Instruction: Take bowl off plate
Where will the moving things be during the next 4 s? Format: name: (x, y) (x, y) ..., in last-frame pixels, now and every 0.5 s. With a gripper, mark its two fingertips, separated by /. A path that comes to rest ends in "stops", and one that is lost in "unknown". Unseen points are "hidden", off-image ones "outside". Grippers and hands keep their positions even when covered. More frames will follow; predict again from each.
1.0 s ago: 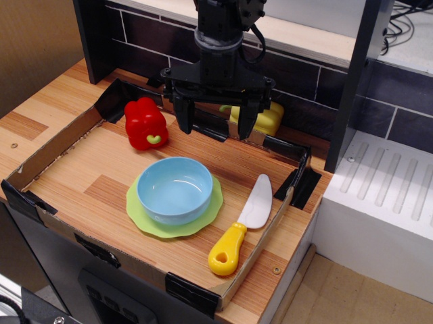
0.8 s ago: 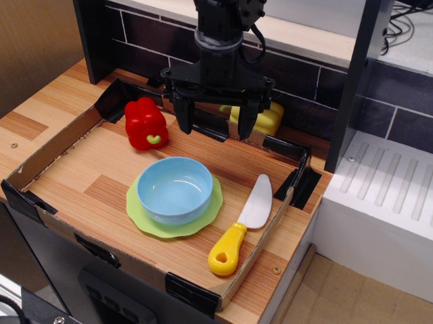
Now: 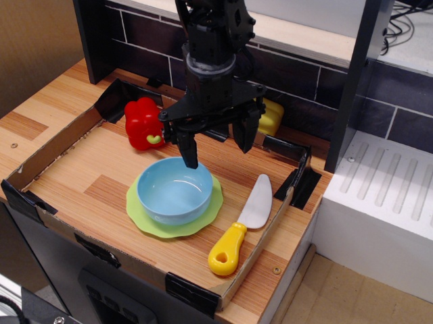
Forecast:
light blue bowl: (175, 191) (176, 191) (178, 192) (174, 189) (145, 170) (99, 164) (75, 167) (85, 177) (87, 180)
black robot gripper: (193, 167)/(246, 152) (191, 186)/(238, 169) (207, 195)/(232, 184) (204, 188)/(215, 184) (175, 165)/(187, 161) (128, 161)/(143, 160) (103, 165)/(118, 166) (105, 168)/(130, 165) (101, 161)/(160, 155)

